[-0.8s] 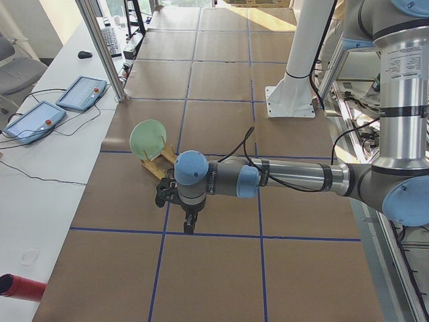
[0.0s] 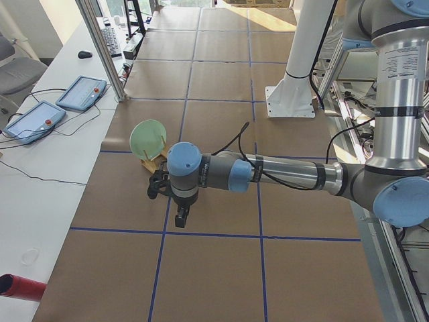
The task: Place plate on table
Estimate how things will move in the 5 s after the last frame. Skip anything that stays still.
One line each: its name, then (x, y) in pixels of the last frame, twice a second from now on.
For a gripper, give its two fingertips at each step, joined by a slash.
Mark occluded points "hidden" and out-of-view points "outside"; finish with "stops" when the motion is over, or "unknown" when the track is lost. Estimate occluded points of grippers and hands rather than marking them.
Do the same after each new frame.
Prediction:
light green plate: (148, 140) hidden hidden hidden (147, 139) (146, 138) (145, 137) (152, 123) (160, 108) (173, 103) (197, 113)
black robot gripper: (180, 227)/(182, 221) (137, 201)/(141, 195) (139, 177)/(142, 172) (144, 153)/(146, 149) (146, 139)/(148, 135) (144, 135)/(146, 132) (143, 130)/(145, 128) (150, 112)/(152, 110) (157, 95)/(159, 93) (170, 89)/(171, 87) (193, 102)/(194, 100)

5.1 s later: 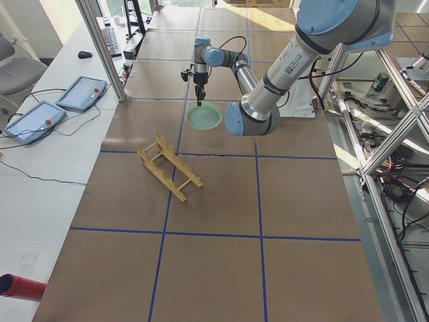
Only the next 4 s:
light green plate: (204, 116) (208, 121) (212, 126) stops
black robot gripper: (199, 106)/(200, 103) (205, 111)/(205, 108) (209, 113)/(209, 109) (188, 128)/(189, 124) (166, 149)/(167, 144) (167, 181)/(169, 175) (180, 216)/(182, 211) (190, 243)/(192, 238) (190, 243)/(191, 238)

